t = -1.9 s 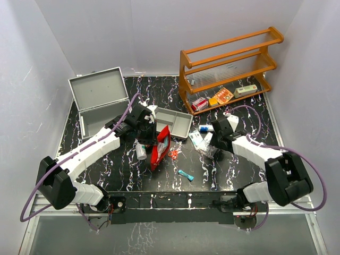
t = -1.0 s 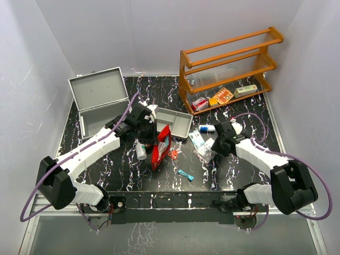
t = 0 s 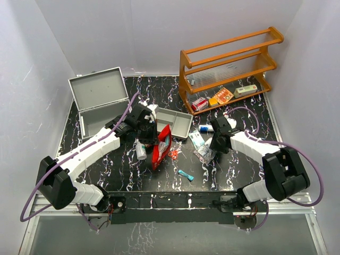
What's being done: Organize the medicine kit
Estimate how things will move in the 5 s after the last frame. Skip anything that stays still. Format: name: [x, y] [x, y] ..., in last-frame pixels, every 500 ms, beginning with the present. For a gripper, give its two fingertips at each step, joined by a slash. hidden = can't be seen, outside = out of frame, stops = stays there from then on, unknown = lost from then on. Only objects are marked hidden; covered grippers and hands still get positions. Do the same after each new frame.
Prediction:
clear plastic bag: [206, 151] [206, 150] [200, 139] [183, 140] [169, 148] [168, 148] stops
robot's right gripper: [214, 149]/[219, 151] [215, 147]/[216, 148] [209, 131]/[210, 131] [187, 132]/[189, 133] [174, 139]/[176, 139] [172, 140]/[173, 140] [166, 139]/[167, 138] [170, 141]/[175, 141] [169, 141]/[177, 142] [168, 149]/[170, 149] [166, 146]/[167, 146]

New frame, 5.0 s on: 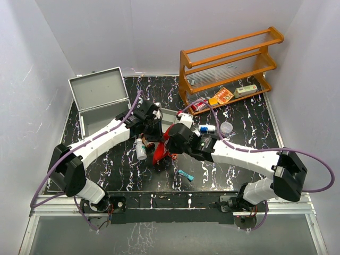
red pouch: [163, 145] [162, 145] [162, 145] [163, 145] [163, 146] [164, 146] [164, 146] [161, 145] [158, 148] [159, 151] [160, 151]
clear plastic bag: [165, 147] hidden hidden hidden [163, 149] [164, 148] [165, 147] [161, 147] [157, 150] [158, 153] [160, 153]
white and blue packet: [198, 140] [198, 140] [198, 140] [198, 140] hidden hidden hidden hidden [198, 140] [198, 140] [197, 146]
robot's left gripper: [163, 141]/[164, 141] [163, 141]/[163, 141] [163, 141]/[163, 140] [161, 140]/[162, 140] [161, 141]/[162, 141] [162, 142]/[163, 141] [163, 141]/[164, 141] [156, 141]/[157, 140] [153, 144]/[154, 144] [155, 146]/[156, 146] [157, 146]/[157, 146]
robot's right gripper: [166, 146]/[167, 146] [161, 150]/[162, 150] [159, 154]/[161, 154] [164, 143]/[172, 144] [167, 145]/[170, 145] [167, 143]/[168, 143] [165, 140]/[171, 141] [181, 139]/[189, 141] [196, 139]/[205, 141] [199, 143]/[206, 143] [201, 152]/[205, 152]

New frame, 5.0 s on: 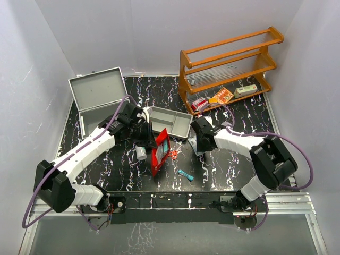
white and blue packet: [197, 146] [201, 152] [201, 152] [194, 147] [188, 142] [181, 142] [173, 146] [169, 150] [168, 152] stops
robot's right gripper: [201, 150]/[204, 150] [196, 149]/[202, 148] [194, 152]/[198, 150] [194, 150]/[196, 149] [186, 140]/[188, 140] [177, 135]/[179, 135] [169, 141]/[170, 141] [167, 143]/[169, 143] [167, 145]/[170, 146] [165, 147]/[168, 148] [167, 152]/[169, 152]

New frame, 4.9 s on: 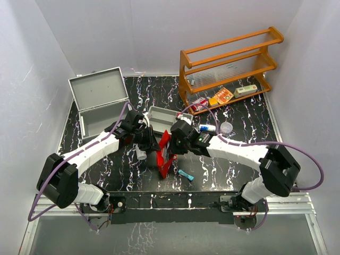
red pouch: [165, 154] [164, 154] [162, 154] [159, 154] stops
clear plastic bag: [165, 154] [165, 154] [163, 154] [160, 154] stops
white and blue packet: [167, 152] [166, 152] [166, 151] [162, 151] stops
small teal tube: [185, 175] [185, 175] [185, 175] [185, 175] [185, 175] [185, 175] [186, 175] [187, 173] [187, 168] [176, 153] [161, 147]
robot's left gripper: [160, 149]/[161, 149] [159, 149]/[160, 149] [157, 149]/[157, 149] [154, 149]/[155, 149] [150, 149]/[151, 149] [149, 149]/[150, 149] [149, 149]/[150, 149] [149, 149]/[150, 149] [150, 149]/[150, 149] [151, 148]/[152, 148] [153, 147]/[153, 147]
robot's right gripper: [167, 151]/[169, 151] [165, 151]/[169, 151] [175, 142]/[180, 143] [166, 152]/[171, 152] [174, 151]/[181, 151] [183, 170]/[192, 168] [184, 176]/[192, 174] [186, 172]/[190, 171] [187, 169]/[189, 169] [175, 154]/[177, 154] [159, 144]/[161, 145]

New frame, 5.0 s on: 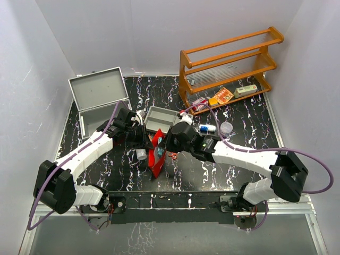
clear plastic bag: [157, 154] [157, 154] [157, 153] [156, 152] [155, 151] [155, 151] [155, 150] [159, 150] [162, 152] [164, 155] [163, 155]
white and blue packet: [159, 151] [159, 151] [159, 150] [158, 149] [157, 148] [157, 148] [157, 147] [161, 148] [164, 150] stops
small teal tube: [160, 147] [160, 150] [161, 148] [159, 147] [159, 146] [158, 145] [159, 145] [162, 145] [166, 147] [168, 150] [167, 150]
orange-handled scissors: [174, 153] [174, 153] [174, 153] [174, 153] [176, 154] [177, 155] [186, 159] stops
robot's left gripper: [153, 147]/[153, 147] [153, 147]/[154, 147] [153, 147]/[154, 147] [151, 147]/[152, 147] [150, 145]/[151, 145] [149, 145]/[150, 145] [150, 145]/[151, 145] [153, 143]/[154, 143] [157, 147]/[158, 147] [160, 150]/[160, 149] [158, 151]/[159, 151]
robot's right gripper: [159, 145]/[161, 145] [158, 142]/[162, 143] [162, 137]/[168, 138] [177, 145]/[185, 147] [173, 153]/[181, 153] [172, 154]/[180, 153] [184, 158]/[190, 158] [187, 158]/[192, 158] [186, 159]/[189, 160] stops

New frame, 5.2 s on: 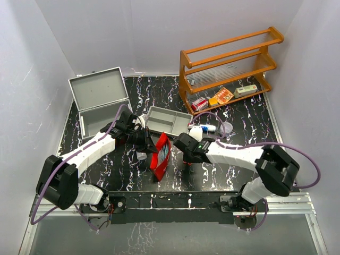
orange-handled scissors: [188, 158] [188, 158] [188, 158] [188, 158] [187, 156] [186, 152] [173, 145] [162, 149] [164, 154] [164, 155] hidden
robot's right gripper: [188, 158]/[189, 158] [186, 150]/[188, 150] [187, 158]/[192, 158] [186, 159]/[191, 160] [187, 158]/[188, 158] [187, 151]/[188, 151] [170, 144]/[171, 144] [161, 148]/[162, 149] [162, 153]/[164, 154] [164, 149]/[169, 151] [166, 142]/[175, 142]

